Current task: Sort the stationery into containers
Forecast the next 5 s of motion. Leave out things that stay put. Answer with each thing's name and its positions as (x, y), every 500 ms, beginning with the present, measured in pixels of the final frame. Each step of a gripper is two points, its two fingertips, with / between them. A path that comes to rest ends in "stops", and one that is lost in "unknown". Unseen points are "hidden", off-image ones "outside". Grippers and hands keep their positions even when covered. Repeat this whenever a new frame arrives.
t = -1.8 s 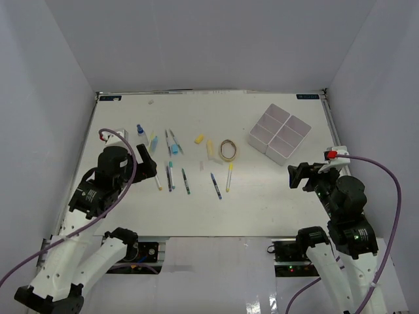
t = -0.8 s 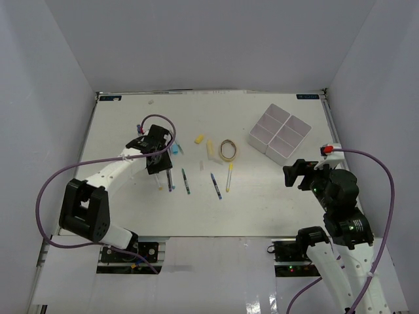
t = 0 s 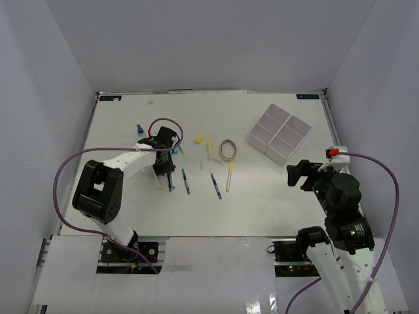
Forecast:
purple pen with clear cap: (168, 177) (168, 177) (176, 159) (184, 141) (190, 130) (194, 131) (197, 133) (198, 133) (226, 126) (259, 114) (282, 106)
robot's left gripper: (164, 174)/(169, 172) (165, 176)/(168, 175) (166, 175)/(167, 175) (174, 137)/(175, 137) (195, 131)/(196, 132) (195, 137)/(195, 138) (197, 138)/(198, 139) (198, 138)/(198, 139) (188, 133)/(205, 143) (175, 140)/(195, 142) (171, 143)/(191, 144)
robot's right gripper: (288, 166)/(310, 166) (288, 167)/(310, 168) (287, 167)/(309, 168) (270, 152)/(289, 148) (226, 130)/(242, 123) (196, 126)/(212, 119) (195, 126)/(206, 122) (198, 125)/(200, 124) (222, 118)/(223, 118) (283, 93)/(286, 93) (284, 90)/(287, 90)

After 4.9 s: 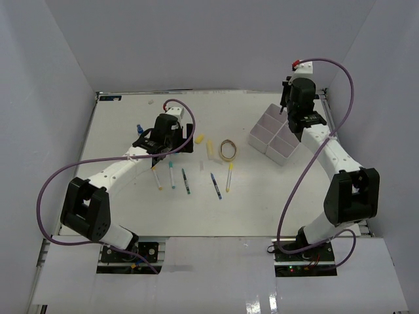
purple pen with clear cap: (283, 104) (278, 110) (273, 116) stops
robot's left gripper: (172, 142)/(191, 144) (170, 143)/(190, 144) (170, 144)/(190, 145) (168, 161)/(187, 155) (176, 182)/(195, 178) (182, 186)/(194, 183) (184, 185)/(190, 184) (187, 176)/(188, 176) (182, 147)/(183, 148) (167, 150)/(168, 150) (155, 143)/(156, 143)
robot's right gripper: (287, 91)/(289, 91) (277, 97)/(282, 96) (272, 99)/(288, 99) (281, 121)/(304, 120) (273, 148)/(293, 146) (271, 154)/(290, 151) (270, 155)/(290, 153) (265, 157)/(284, 154) (232, 157)/(251, 151) (217, 159)/(228, 149) (211, 161)/(216, 153)

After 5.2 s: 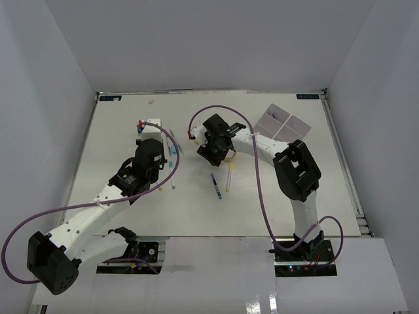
green pen: hidden hidden hidden hidden (194, 143) (207, 143) (206, 140) (203, 139) stops
clear pen cap: hidden hidden hidden hidden hidden (215, 108) (209, 109) (207, 113) (206, 113) (204, 115) (203, 117)
robot's left gripper: (155, 144)/(156, 144) (155, 145)/(156, 145) (156, 145)/(157, 145) (166, 145)/(168, 145) (197, 147)/(197, 148) (209, 145)/(209, 146) (204, 144)/(205, 145) (203, 143)/(203, 144) stops
robot's right gripper: (212, 164)/(217, 156) (214, 165)/(217, 159) (214, 164)/(216, 160) (214, 154)/(215, 153) (219, 113)/(221, 111) (213, 104)/(215, 103) (208, 106)/(210, 105) (206, 109)/(208, 108) (205, 110)/(207, 109) (203, 111)/(205, 110) (202, 113)/(204, 112)

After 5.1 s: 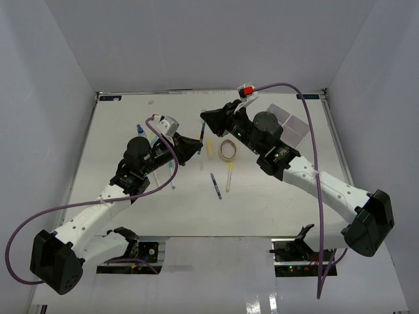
clear pen cap: (203, 117) (203, 110) (203, 108) (203, 111) (202, 113) (202, 114) (202, 117) (202, 120) (201, 121) stops
robot's right gripper: (202, 113)/(204, 113) (202, 104)/(204, 103) (202, 105)/(204, 104) (201, 107)/(204, 106) (201, 110)/(204, 109) (201, 110)/(203, 109) (200, 113)/(202, 112) (201, 117)/(203, 116) (200, 118)/(202, 118) (199, 119)/(201, 118) (198, 121)/(201, 120)

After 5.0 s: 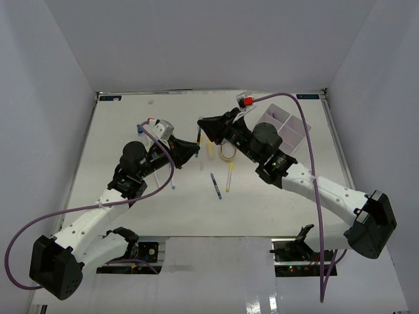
green pen: (198, 141) (198, 142) (196, 145) (196, 148) (197, 149) (198, 147) (198, 148) (197, 153) (195, 147) (195, 141) (195, 140)
clear pen cap: (200, 124) (200, 126) (198, 129) (198, 134) (199, 135) (200, 133) (201, 133) (201, 138) (198, 132) (196, 127) (197, 126)
robot's left gripper: (198, 145)/(199, 145) (197, 146)/(198, 146) (196, 148)/(196, 149) (195, 152)/(196, 152) (196, 152)/(197, 152) (196, 149)/(197, 149) (197, 148)/(197, 148) (196, 158)/(196, 159) (194, 148)/(195, 149) stops
robot's right gripper: (198, 121)/(201, 120) (199, 123)/(201, 122) (197, 127)/(199, 126) (195, 133)/(197, 131) (197, 134)/(199, 133) (198, 133)/(200, 132) (198, 132)/(200, 131) (199, 141)/(200, 139) (202, 153)/(208, 149) (204, 150)/(218, 140) (191, 129)/(207, 118)

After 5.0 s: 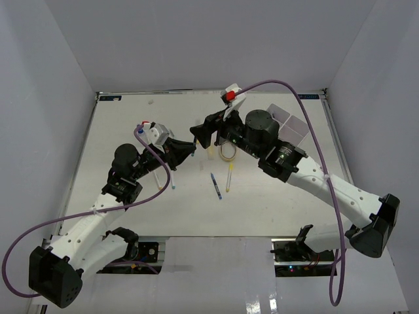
green pen: (195, 140) (196, 140) (196, 140) (196, 140) (196, 143) (197, 141) (199, 140) (199, 145) stops
robot's left gripper: (195, 145)/(196, 146) (195, 145)/(196, 146) (196, 146)/(196, 146) (196, 146)/(197, 147) (196, 148)/(197, 149) (196, 146)/(197, 147) (197, 143)/(198, 144) (197, 153)/(197, 153) stops
robot's right gripper: (190, 129)/(206, 118) (187, 124)/(197, 116) (186, 124)/(193, 119) (188, 122)/(191, 120) (189, 125)/(191, 123) (190, 125)/(193, 123) (193, 124)/(196, 123) (194, 131)/(196, 130) (196, 133)/(200, 131) stops

